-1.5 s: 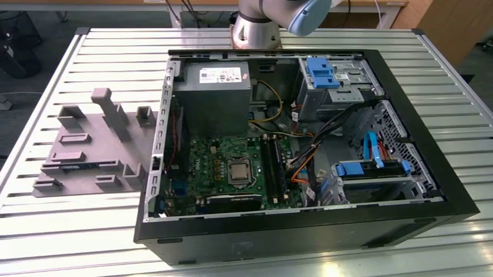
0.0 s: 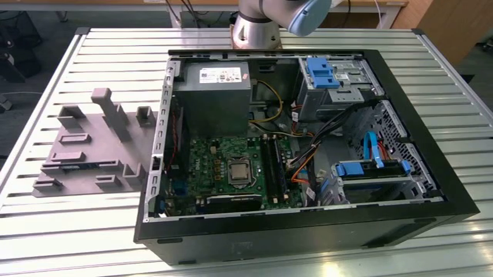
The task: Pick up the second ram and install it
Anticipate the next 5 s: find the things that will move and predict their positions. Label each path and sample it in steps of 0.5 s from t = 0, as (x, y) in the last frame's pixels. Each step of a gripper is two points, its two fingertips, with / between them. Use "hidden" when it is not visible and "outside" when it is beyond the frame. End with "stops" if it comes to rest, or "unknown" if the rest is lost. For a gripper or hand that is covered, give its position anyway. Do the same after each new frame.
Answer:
black robot gripper: (26, 78)/(24, 82) (26, 81)/(23, 84) (25, 83)/(23, 86) (25, 85)/(22, 88) (24, 89)/(21, 92) (22, 95)/(19, 98) (22, 97)/(18, 101) (22, 98)/(18, 102) (23, 97)/(17, 104) stops

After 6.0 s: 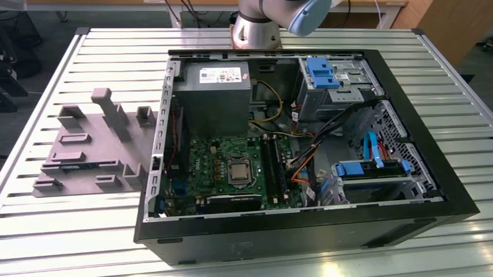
black robot gripper: (27, 95)/(17, 110) (28, 95)/(17, 110) (28, 95)/(18, 110) (29, 96)/(19, 111) (31, 98)/(21, 114) (32, 100)/(22, 116) (33, 101)/(23, 117) (34, 103)/(24, 118) (36, 104)/(26, 119) (37, 106)/(27, 121) (39, 108)/(30, 123)

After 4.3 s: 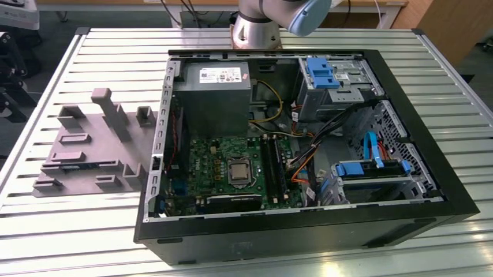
black robot gripper: (36, 105)/(26, 120) (39, 107)/(29, 122) (40, 109)/(31, 124) (41, 110)/(32, 125) (42, 110)/(32, 126) (43, 112)/(34, 128) (45, 114)/(36, 129) (47, 116)/(38, 131) (49, 117)/(40, 132) stops

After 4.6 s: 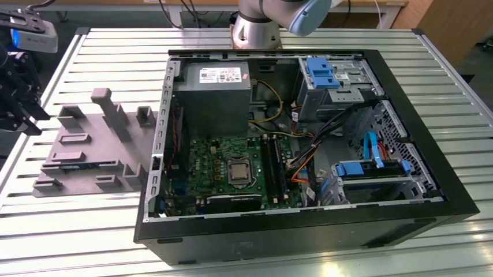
black robot gripper: (50, 118)/(41, 133) (51, 119)/(42, 135) (52, 121)/(44, 136) (53, 123)/(45, 137) (54, 124)/(46, 139) (55, 125)/(48, 140) (56, 126)/(49, 141) (57, 127)/(50, 142) (59, 129)/(51, 143) (61, 132)/(53, 147) (63, 136)/(56, 151)

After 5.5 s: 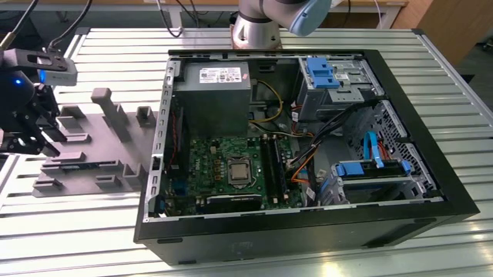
black robot gripper: (66, 140)/(59, 154) (68, 142)/(62, 156) (70, 145)/(64, 159) (72, 147)/(66, 161) (74, 149)/(68, 162) (75, 151)/(70, 164) (77, 153)/(71, 166) (78, 154)/(73, 168) (80, 156)/(74, 170) stops

